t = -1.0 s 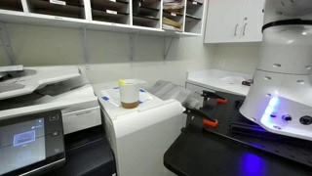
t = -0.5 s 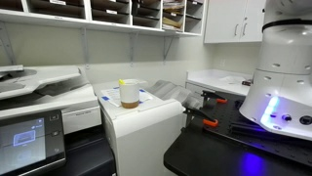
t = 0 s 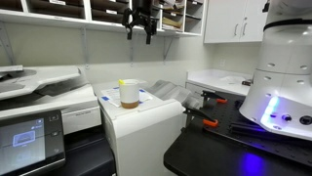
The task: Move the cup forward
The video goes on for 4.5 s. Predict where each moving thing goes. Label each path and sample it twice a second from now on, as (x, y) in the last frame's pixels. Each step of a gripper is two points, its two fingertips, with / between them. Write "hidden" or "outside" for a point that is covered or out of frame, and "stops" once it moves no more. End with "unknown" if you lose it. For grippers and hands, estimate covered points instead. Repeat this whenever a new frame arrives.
white cup with brown base: (129, 93) (129, 93) (129, 93) (129, 93) (129, 93) (128, 92) (132, 85) (137, 85) stops
gripper: (147, 44)/(130, 40) (152, 64)/(136, 65) (150, 66)/(134, 67) (149, 77)/(133, 79) (142, 87)/(133, 89) (137, 87)/(135, 88) (140, 79)/(138, 79) (145, 80)/(143, 80) (146, 79)/(141, 80) (146, 70)/(133, 71)

